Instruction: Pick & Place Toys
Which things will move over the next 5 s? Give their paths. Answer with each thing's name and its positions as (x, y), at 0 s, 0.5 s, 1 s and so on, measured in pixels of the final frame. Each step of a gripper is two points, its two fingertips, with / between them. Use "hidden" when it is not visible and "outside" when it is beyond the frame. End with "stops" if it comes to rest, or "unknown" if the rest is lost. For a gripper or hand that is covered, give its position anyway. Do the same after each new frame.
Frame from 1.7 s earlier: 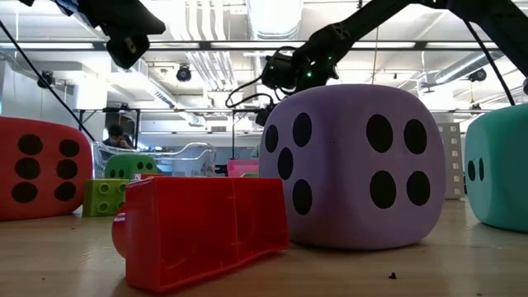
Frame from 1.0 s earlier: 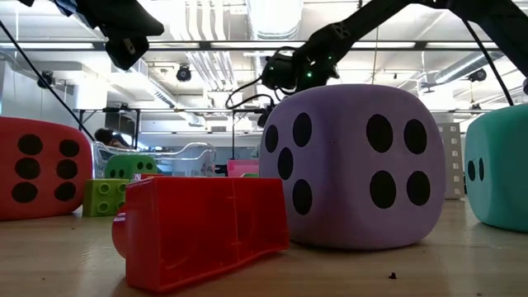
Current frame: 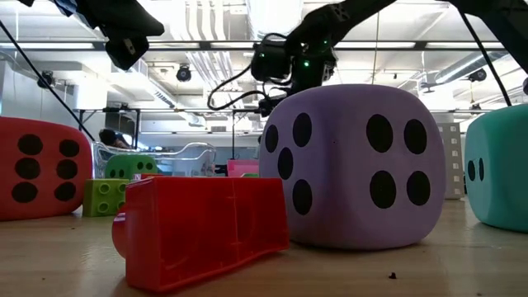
robot's right gripper: (293, 159)/(294, 157) (297, 170)/(296, 168) (297, 180)/(296, 173) (297, 181)/(296, 173) (293, 169)/(293, 162) (291, 167)/(291, 162) (288, 133)/(293, 136) (317, 145)/(317, 149) (321, 168)/(321, 168) (320, 168)/(320, 168) (314, 166)/(314, 166)

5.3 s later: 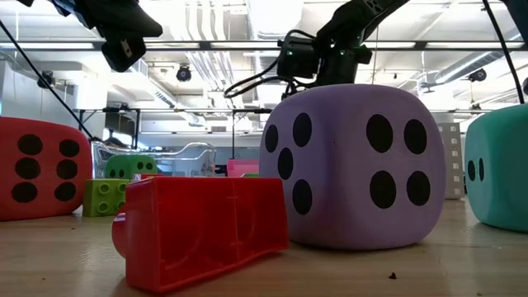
robot's right gripper: (316, 170)/(317, 171) (316, 180)/(312, 180) (312, 188)/(309, 186) (313, 184)/(310, 185) (307, 171)/(302, 170) (310, 181)/(304, 176) (318, 202)/(311, 195) (318, 197)/(313, 194) (302, 123)/(300, 125) (343, 84)/(347, 87) (379, 116)/(382, 117)

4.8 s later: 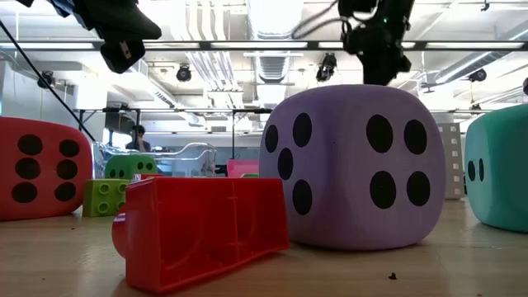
robot's left gripper: (160, 36)/(159, 35) (160, 36)/(159, 35) (159, 37)/(159, 36) (159, 38)/(159, 37) (157, 40)/(157, 39) (157, 41)/(157, 40) (157, 41)/(157, 40) (157, 41)/(157, 40) (164, 50)/(164, 49) (175, 69)/(175, 68) (172, 104)/(175, 98)
robot's right gripper: (368, 98)/(373, 101) (382, 131)/(384, 132) (396, 157)/(398, 157) (403, 167)/(404, 167) (404, 168)/(403, 169) (404, 168)/(404, 169) (402, 166)/(402, 168) (393, 159)/(394, 162) (385, 133)/(394, 135) (375, 107)/(383, 109) (365, 121)/(372, 120)

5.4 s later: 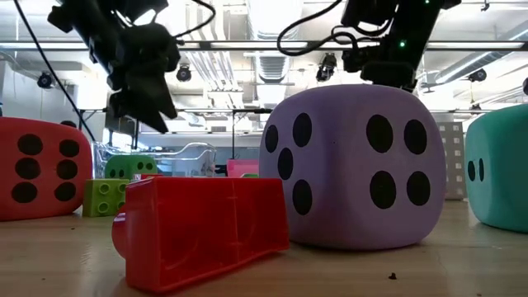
small red toy block: (148, 186) (148, 186) (148, 186) (148, 186) (148, 186) (145, 158) (214, 22) (229, 0) hidden hidden (249, 0)
robot's left gripper: (166, 133)/(174, 119) (152, 169)/(162, 161) (152, 177)/(160, 174) (145, 193)/(152, 194) (147, 193)/(148, 193) (155, 155)/(155, 155) outside outside outside outside outside
robot's right gripper: (370, 134)/(376, 131) (360, 123)/(367, 123) (358, 121)/(366, 121) (360, 119)/(366, 120) (360, 119)/(366, 119) (334, 95)/(333, 98) (273, 4)/(279, 5) outside outside outside outside

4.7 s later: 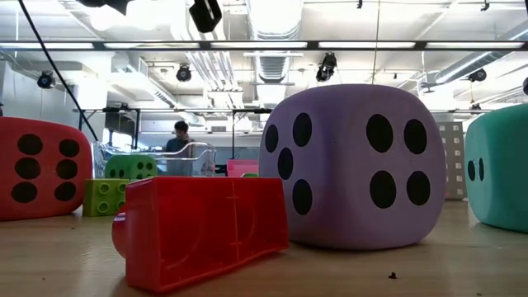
small red toy block: hidden (249, 0) (290, 25) (330, 50) (355, 65) hidden hidden hidden hidden hidden hidden
robot's left gripper: outside outside (232, 23)/outside (192, 96)/(201, 72) (183, 102)/(191, 79) (177, 107)/(185, 85) stops
robot's right gripper: outside outside outside (320, 36)/(324, 39) (355, 106)/(362, 108) (372, 131)/(379, 133) (386, 148)/(392, 148) (392, 165)/(396, 165) (395, 171)/(398, 171) stops

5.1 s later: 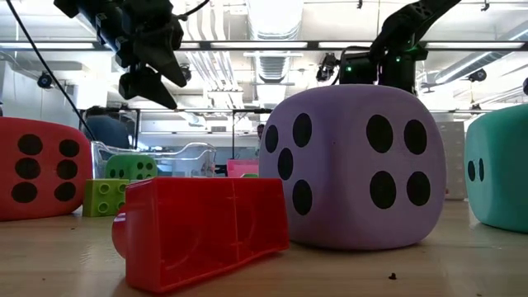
blue toy block: hidden hidden hidden hidden hidden hidden (201, 138) (231, 39) hidden hidden hidden
robot's left gripper: (176, 108)/(184, 86) (166, 116)/(184, 100) (176, 141)/(197, 132) (177, 178)/(199, 178) (178, 189)/(195, 191) (184, 188)/(194, 189) (194, 152)/(203, 149) (235, 47)/(236, 28) outside outside outside
robot's right gripper: (393, 171)/(400, 170) (393, 148)/(402, 151) (388, 123)/(398, 128) (385, 109)/(394, 115) (380, 106)/(388, 112) (380, 107)/(388, 113) (377, 92)/(377, 100) outside/(315, 4) outside outside outside

